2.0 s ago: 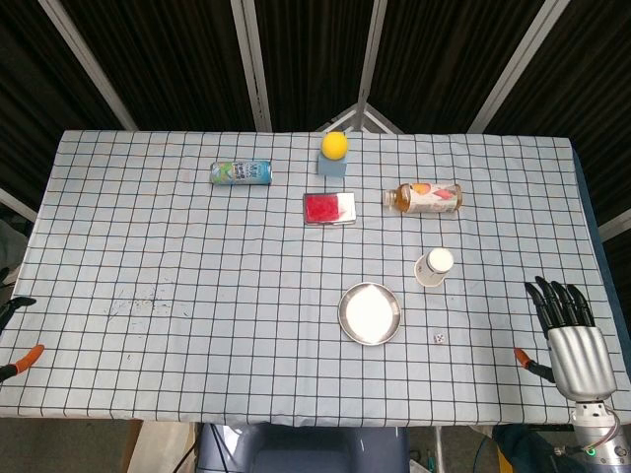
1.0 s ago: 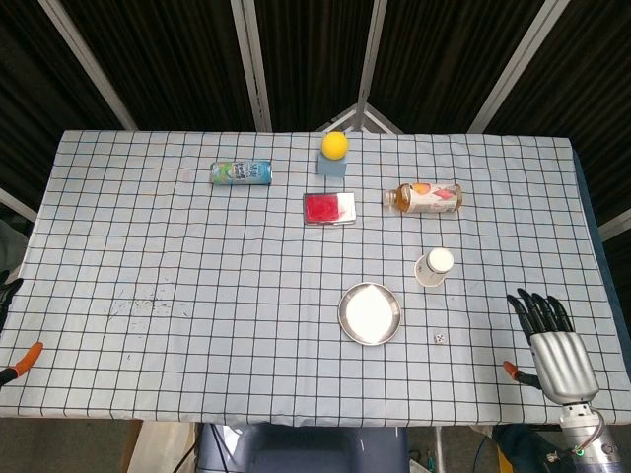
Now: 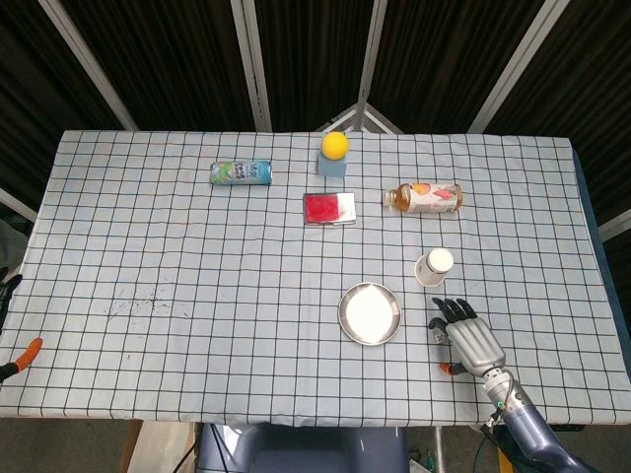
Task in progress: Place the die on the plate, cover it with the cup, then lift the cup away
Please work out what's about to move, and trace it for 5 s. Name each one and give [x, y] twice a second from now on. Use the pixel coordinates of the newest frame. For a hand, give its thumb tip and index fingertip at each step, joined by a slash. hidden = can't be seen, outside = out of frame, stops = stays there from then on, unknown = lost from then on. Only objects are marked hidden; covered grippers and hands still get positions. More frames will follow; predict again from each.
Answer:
small white die: [440, 339] [440, 339] [440, 339] [440, 339] [442, 340] [443, 334] [412, 330] [360, 332] [352, 318] [361, 309] [371, 314]
right robot hand: [442, 365]/[430, 328] [440, 356]/[434, 332] [440, 350]/[437, 334] [439, 347]/[438, 335] [441, 346]/[439, 336] [441, 340]/[440, 330] [411, 336]/[409, 326] [359, 338]/[357, 327] [351, 324]/[348, 313] [360, 315]/[357, 305] [370, 320]/[367, 309]

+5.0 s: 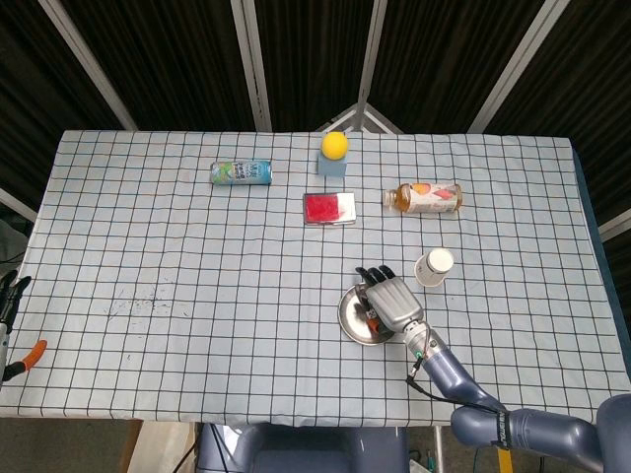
white paper cup: [434, 267] [434, 267] [434, 267] [434, 267] [434, 267] [434, 267] [434, 267] [434, 267] [433, 265] [426, 264] [412, 288]
right robot hand: [370, 320]/[367, 309] [375, 327]/[358, 309] [388, 298]/[374, 250] [412, 276]/[400, 228] [428, 277]/[414, 234] [434, 278]/[422, 238] [440, 279]/[429, 241] [439, 278]/[429, 246] [437, 271]/[431, 246] [431, 271]/[424, 246] [418, 299]/[407, 269]

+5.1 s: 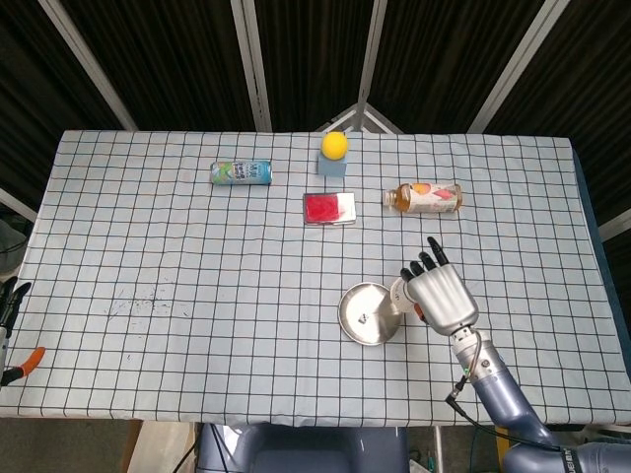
round metal plate: [370, 313] [370, 313] [370, 313] [368, 311] [366, 306] [361, 298] [357, 292] [358, 285] [372, 285] [367, 298] [359, 298]
white paper cup: [409, 294] [396, 310] [381, 317] [370, 313] [363, 303] [356, 293] [351, 285] [357, 275] [371, 278] [363, 296] [355, 287]
right robot hand: [415, 306]/[403, 275] [403, 324]/[389, 290] [386, 331]/[371, 299] [373, 326]/[357, 295] [363, 315]/[348, 284] [353, 303]/[341, 275] [348, 293]/[337, 268] [352, 284]/[342, 259] [371, 288]/[361, 264] [360, 307]/[351, 285] [350, 297]/[343, 276]

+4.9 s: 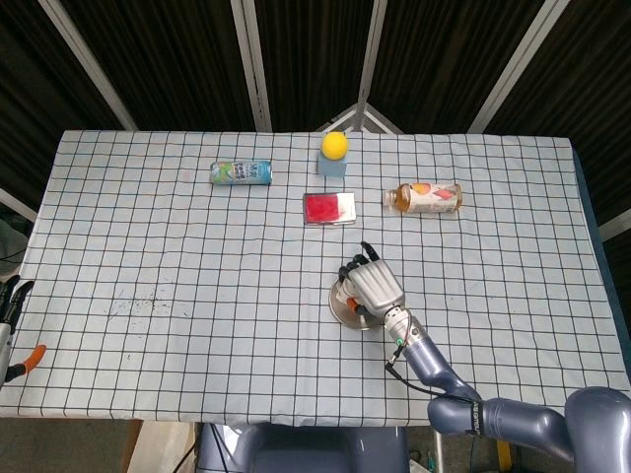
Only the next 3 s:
white paper cup: [354, 290] [359, 276] [360, 294] [354, 282] [419, 258] [428, 255] [433, 254]
right robot hand: [349, 300]/[341, 279] [354, 286]/[349, 265] [355, 304]/[348, 284] [350, 293]/[343, 272] [412, 266]/[407, 246] [417, 279]/[409, 232] [431, 292]/[424, 240]

